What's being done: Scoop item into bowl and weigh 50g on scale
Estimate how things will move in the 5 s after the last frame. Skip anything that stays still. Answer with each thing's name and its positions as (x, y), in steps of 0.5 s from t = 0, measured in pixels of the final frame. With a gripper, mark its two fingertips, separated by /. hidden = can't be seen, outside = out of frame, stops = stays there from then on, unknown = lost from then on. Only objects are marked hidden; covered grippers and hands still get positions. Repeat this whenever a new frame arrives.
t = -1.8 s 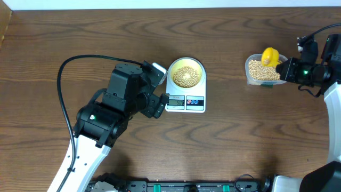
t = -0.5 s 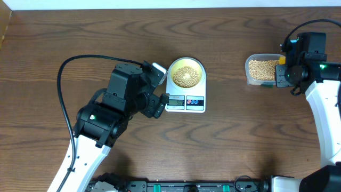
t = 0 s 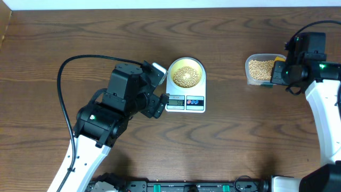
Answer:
yellow measuring scoop: (280, 67) hidden (271, 77) stops
robot's right gripper: (279, 74)/(279, 74) (272, 77)/(276, 78) (269, 78)/(278, 81) (263, 77)/(285, 84) (261, 80)/(288, 87) stops

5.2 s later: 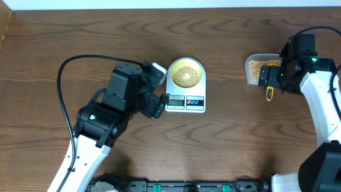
robot's left gripper: (147, 81)/(168, 96) (147, 81)/(168, 96) (147, 81)/(168, 96) (147, 81)/(168, 96) (147, 81)/(168, 96) (147, 81)/(168, 96) (147, 81)/(168, 96) (147, 81)/(168, 96) (142, 90)/(163, 106) (127, 103)/(150, 115) (121, 98)/(145, 106)

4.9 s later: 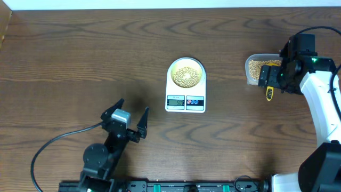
robot's left gripper: (124, 99)/(147, 108) (107, 98)/(133, 104) (108, 106)/(131, 109) stops
robot's right gripper: (262, 80)/(289, 87) (262, 80)/(289, 87) (262, 80)/(289, 87) (262, 80)/(289, 87) (262, 80)/(289, 87) (262, 80)/(289, 87) (262, 80)/(289, 87) (262, 80)/(289, 87) (262, 80)/(289, 87) (267, 71)/(296, 78) (279, 58)/(312, 65)

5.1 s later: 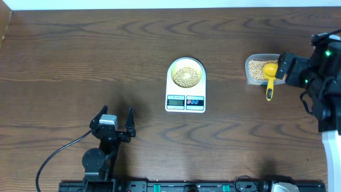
robot's right gripper: (281, 58)/(315, 65) (281, 76)/(316, 82) (277, 85)/(313, 89) (272, 97)/(307, 99) (262, 103)/(296, 102) (258, 107)/(290, 106) stops

